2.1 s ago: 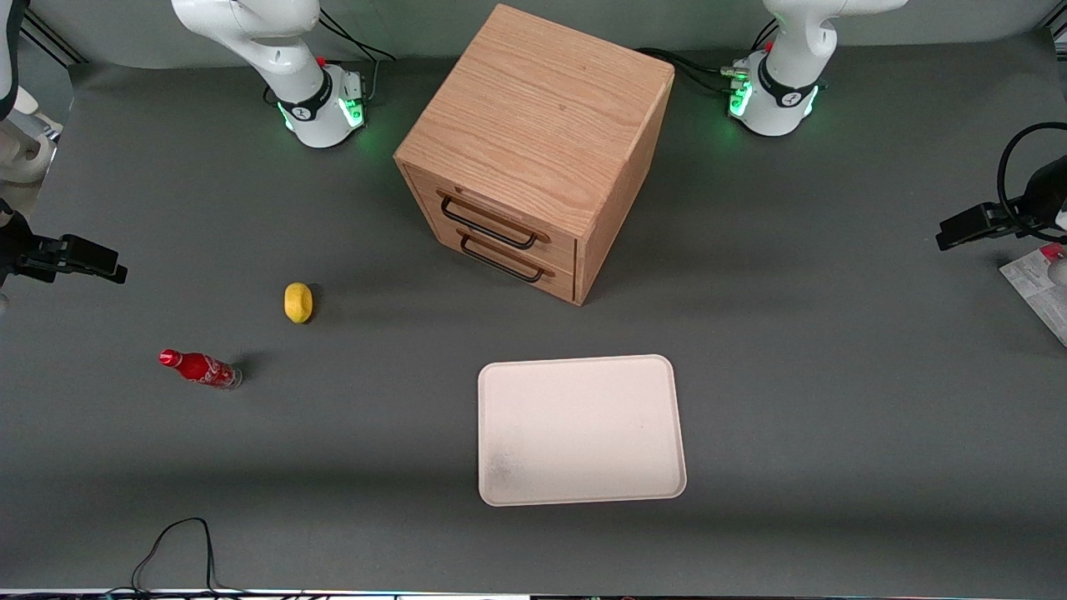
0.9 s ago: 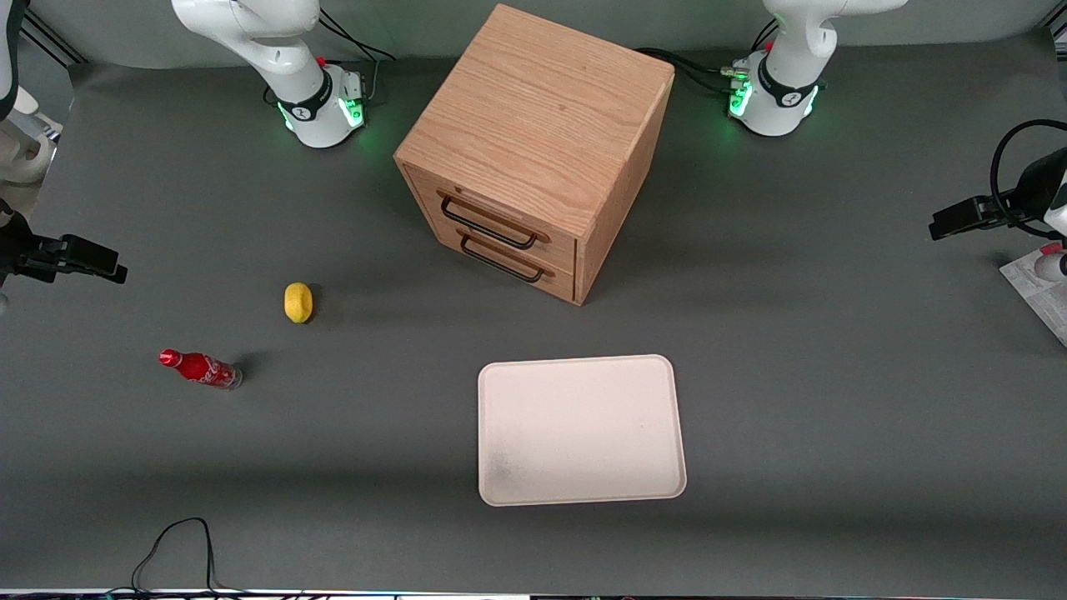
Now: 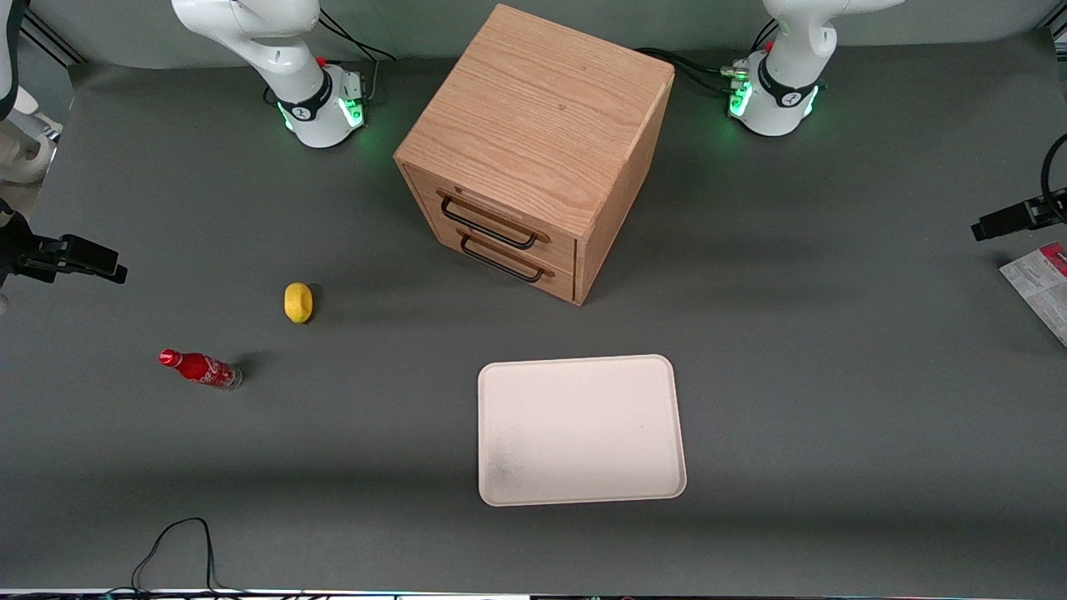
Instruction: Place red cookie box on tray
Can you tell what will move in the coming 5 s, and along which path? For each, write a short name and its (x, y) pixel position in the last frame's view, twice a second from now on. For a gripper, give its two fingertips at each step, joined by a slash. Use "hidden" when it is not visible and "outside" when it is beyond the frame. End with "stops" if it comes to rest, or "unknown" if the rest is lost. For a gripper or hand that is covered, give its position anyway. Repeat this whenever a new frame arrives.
gripper: (979, 234)/(1047, 216) (1023, 233)/outside (1048, 238)/outside outside outside outside outside outside outside outside outside

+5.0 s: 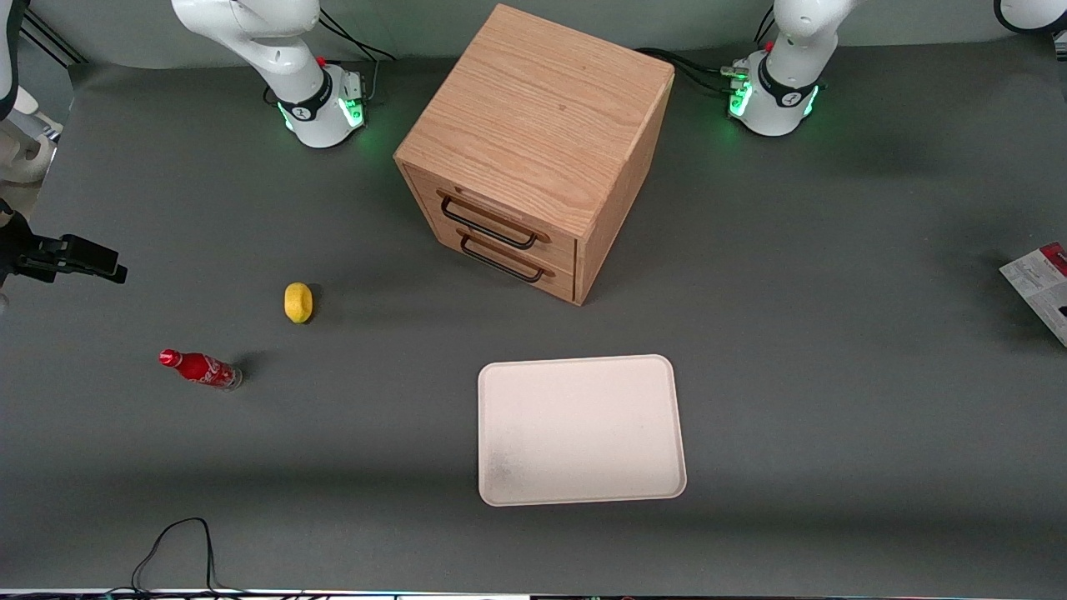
red cookie box: (1062, 300) (1062, 300) (1062, 302) (1065, 289) hidden (1042, 265) (901, 311) (761, 340) (717, 375) (673, 410) (662, 417)
gripper: outside outside outside outside outside outside (898, 314)/(900, 313) (756, 345)/(758, 345) (674, 392)/(675, 392) (663, 421)/(665, 421) (661, 420)/(662, 420)

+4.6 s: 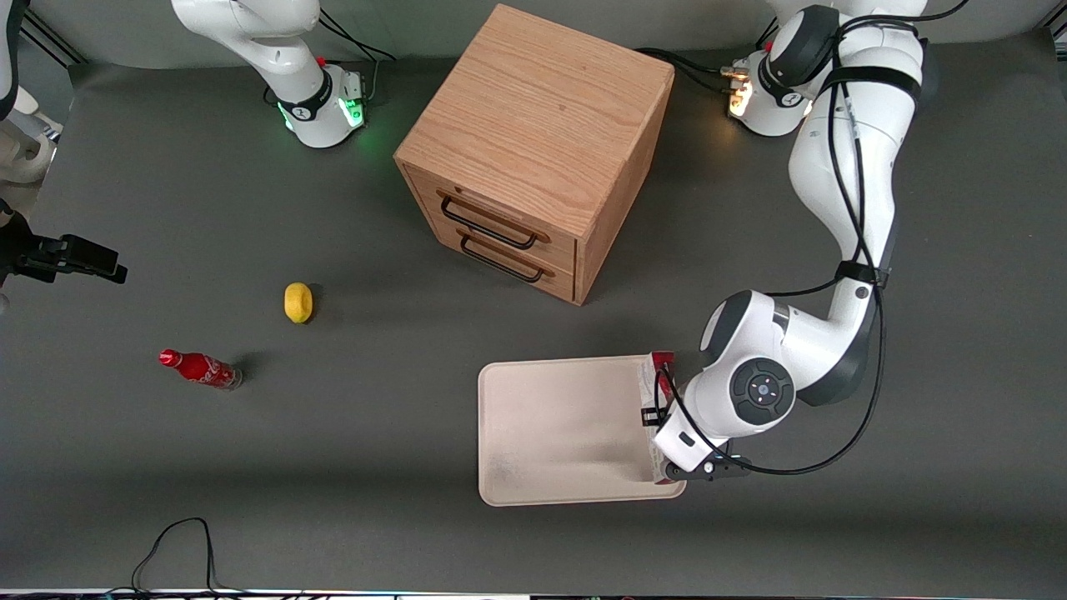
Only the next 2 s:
gripper: (662, 421)/(663, 421) (660, 420)/(662, 419) (643, 422)/(684, 418) (644, 423)/(693, 418) (733, 380)/(792, 376)

